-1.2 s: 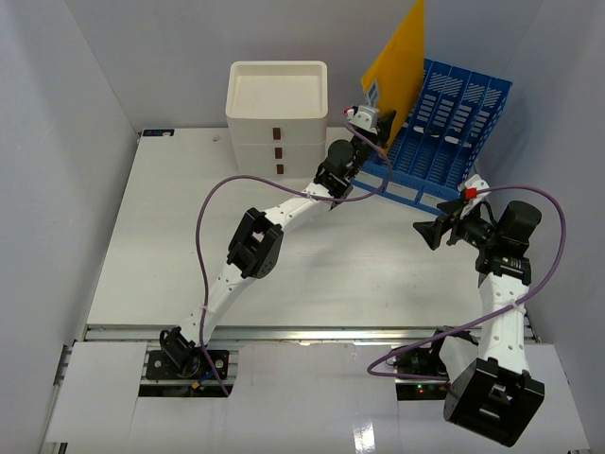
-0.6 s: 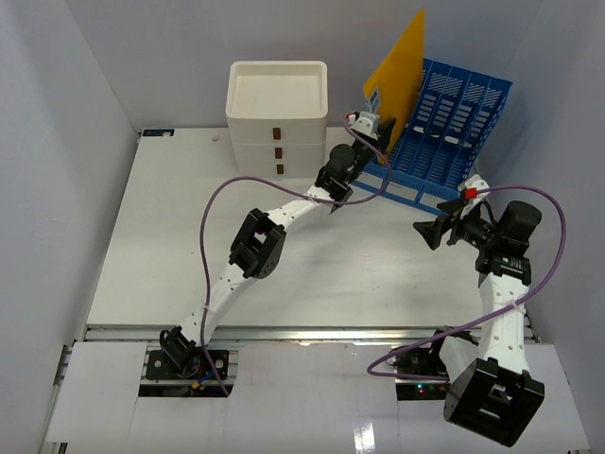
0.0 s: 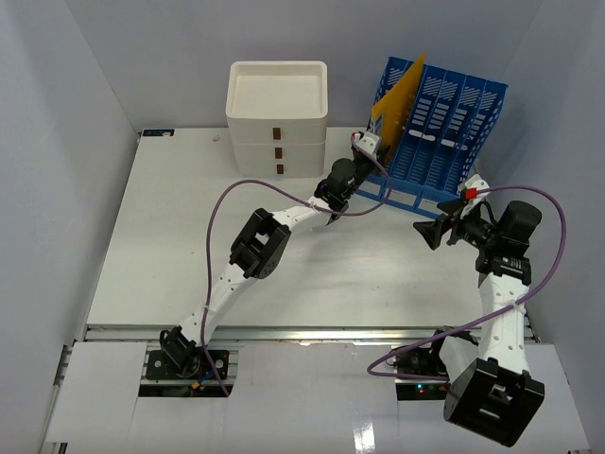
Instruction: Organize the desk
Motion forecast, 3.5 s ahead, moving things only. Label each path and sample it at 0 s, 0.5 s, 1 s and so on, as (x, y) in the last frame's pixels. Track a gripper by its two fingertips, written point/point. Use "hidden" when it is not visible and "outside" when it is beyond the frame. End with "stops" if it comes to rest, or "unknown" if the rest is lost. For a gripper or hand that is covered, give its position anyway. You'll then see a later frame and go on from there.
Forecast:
yellow folder: (397, 110) (395, 118) (395, 121) (399, 122) (404, 122) stops
robot's left gripper: (386, 143)/(390, 145) (382, 135)/(405, 149) (341, 101)/(374, 121) (257, 205)/(287, 222) (245, 234)/(274, 250) (241, 235)/(270, 251) (235, 235)/(264, 249) (235, 240)/(265, 252)
robot's right gripper: (414, 222)/(437, 204) (414, 222)/(437, 205) (413, 223)/(436, 205) (419, 224)/(443, 213) (422, 230)/(449, 221) (429, 227)/(458, 222) (434, 229)/(465, 226) (442, 231)/(473, 230)

